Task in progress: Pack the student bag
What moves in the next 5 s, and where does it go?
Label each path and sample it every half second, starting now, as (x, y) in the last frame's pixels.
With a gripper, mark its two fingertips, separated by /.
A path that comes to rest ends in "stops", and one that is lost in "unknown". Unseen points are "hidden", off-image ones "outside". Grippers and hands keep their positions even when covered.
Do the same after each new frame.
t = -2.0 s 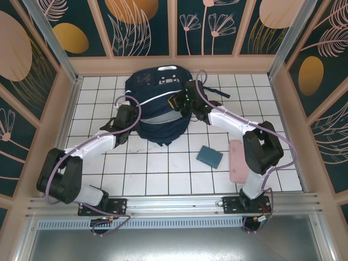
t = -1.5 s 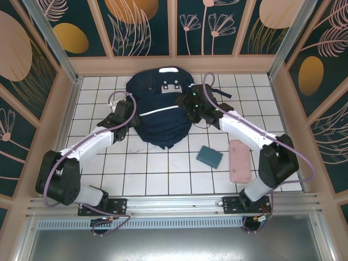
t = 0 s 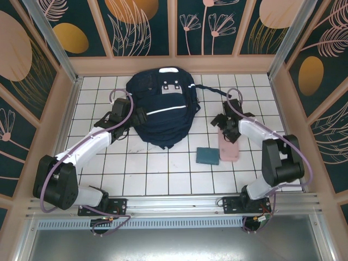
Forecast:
pink pencil case: (228, 142) (227, 135) (222, 134) (219, 134) (221, 132) (229, 128) (229, 128) (227, 127) (215, 120) (188, 116) (178, 115)
left gripper: (147, 114)/(142, 120) (155, 112)/(150, 118) (157, 111)/(152, 117) (157, 111)/(152, 117) (157, 111)/(152, 117) (157, 113)/(152, 119) (158, 113)/(153, 119) (162, 113)/(157, 119) (167, 109)/(162, 115) (168, 102)/(163, 110) (170, 101)/(164, 111)
right gripper: (213, 123)/(232, 142) (216, 125)/(240, 139) (211, 130)/(237, 140) (209, 130)/(236, 139) (213, 122)/(239, 133) (222, 121)/(248, 133) (216, 130)/(243, 138) (213, 131)/(238, 138) (203, 125)/(220, 130) (179, 124)/(197, 125) (170, 125)/(187, 124)

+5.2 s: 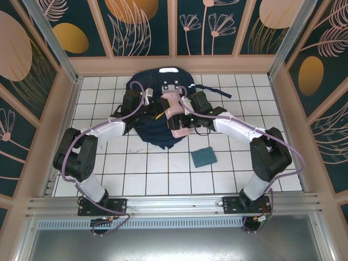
pink pencil case: (176, 115) (173, 109) (169, 103) (168, 98) (169, 97) (176, 96) (197, 96) (217, 99) (216, 102) (214, 103) (211, 104)
left gripper: (171, 103)/(164, 113) (166, 97)/(161, 105) (161, 92)/(158, 98) (157, 88)/(155, 95) (156, 85)/(153, 98) (156, 90)/(152, 104) (170, 104)/(164, 111) (188, 116)/(182, 119) (184, 122)/(178, 123) (177, 116)/(176, 117) (175, 113)/(174, 114)
right gripper: (169, 125)/(186, 124) (174, 115)/(188, 120) (179, 105)/(190, 116) (181, 100)/(190, 113) (180, 100)/(188, 111) (185, 100)/(191, 108) (203, 99)/(207, 104) (222, 104)/(226, 109) (221, 106)/(225, 111) (219, 107)/(222, 112) (216, 108)/(219, 113)

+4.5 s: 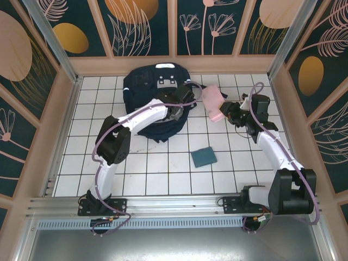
navy blue backpack: (158, 101) (158, 102) (157, 106) (158, 108) (159, 109) (160, 110) (160, 110) (161, 110) (166, 111) stops
pink pencil case: (214, 103) (211, 104) (199, 111) (193, 114) (188, 114) (174, 111) hidden hidden hidden hidden hidden
left gripper: (177, 116)/(176, 117) (175, 113)/(174, 114) (172, 109)/(171, 110) (172, 106)/(170, 107) (173, 105)/(171, 107) (173, 105)/(172, 107) (173, 105)/(172, 106) (174, 104)/(172, 105) (182, 99)/(180, 102) (170, 101)/(166, 107) (153, 115)/(149, 120)
right gripper: (219, 107)/(222, 112) (216, 108)/(219, 113) (206, 115)/(209, 120) (200, 118)/(204, 123) (195, 117)/(198, 122) (182, 114)/(186, 119) (171, 109)/(174, 114) (169, 106)/(172, 112) (182, 108)/(188, 118) (190, 109)/(198, 120) (188, 109)/(196, 120)

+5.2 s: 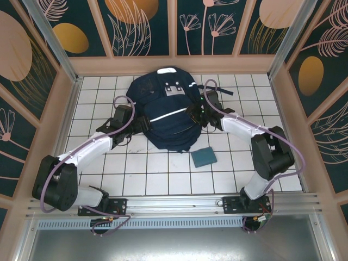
left gripper: (150, 122)/(146, 127) (153, 126)/(149, 130) (154, 127)/(151, 130) (155, 126)/(153, 130) (157, 127)/(155, 130) (160, 129)/(158, 130) (160, 128)/(158, 129) (160, 127)/(158, 129) (160, 130)/(159, 132) (159, 130)/(157, 132) (165, 136)/(163, 138)
right gripper: (186, 109)/(194, 120) (186, 101)/(194, 111) (186, 108)/(193, 119) (184, 111)/(189, 118) (187, 106)/(191, 110) (189, 102)/(192, 106) (189, 101)/(192, 105) (189, 101)/(192, 105) (189, 102)/(192, 105) stops

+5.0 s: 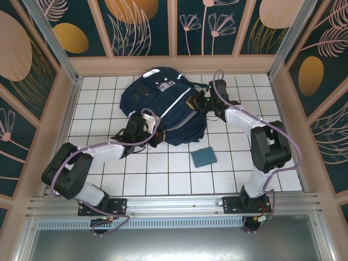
navy blue backpack: (165, 106) (163, 107) (163, 107) (163, 107) (163, 107) (163, 107) (163, 107) (163, 107) (159, 108) (154, 110) (154, 111)
left gripper: (165, 136)/(163, 138) (173, 135)/(166, 136) (152, 119)/(147, 126) (146, 121)/(142, 128) (147, 122)/(143, 129) (151, 123)/(147, 130) (153, 124)/(150, 131) (154, 125)/(152, 129) (148, 124)/(146, 126) (140, 125)/(138, 127) (139, 124)/(137, 127)
right gripper: (186, 102)/(190, 106) (190, 105)/(196, 113) (163, 138)/(174, 141) (160, 140)/(171, 142) (160, 142)/(171, 143) (161, 142)/(169, 143) (162, 142)/(168, 143) (172, 139)/(176, 140) (185, 133)/(188, 134) (182, 133)/(185, 134) (179, 135)/(183, 136)

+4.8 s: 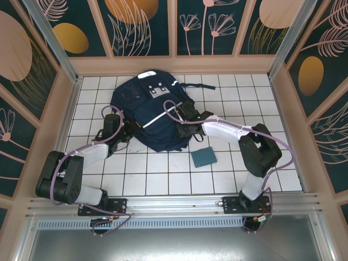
navy blue backpack: (154, 110) (154, 111) (156, 115) (161, 116) (166, 117) (166, 117) (166, 117) (166, 117) (162, 116) (158, 116) (155, 117)
left gripper: (139, 125)/(138, 127) (139, 124)/(137, 126) (139, 124)/(137, 126) (138, 123)/(136, 128) (139, 124)/(135, 134) (141, 127)/(137, 138) (142, 129)/(140, 139) (144, 132)/(141, 138) (142, 132)/(140, 136) (140, 132)/(138, 134) (136, 133)/(135, 136)
right gripper: (179, 135)/(183, 136) (180, 136)/(184, 137) (182, 140)/(185, 141) (173, 142)/(176, 144) (165, 145)/(169, 147) (165, 145)/(169, 147) (165, 145)/(169, 147) (168, 146)/(171, 148) (180, 134)/(183, 136) (187, 125)/(190, 127) (187, 118)/(190, 120)

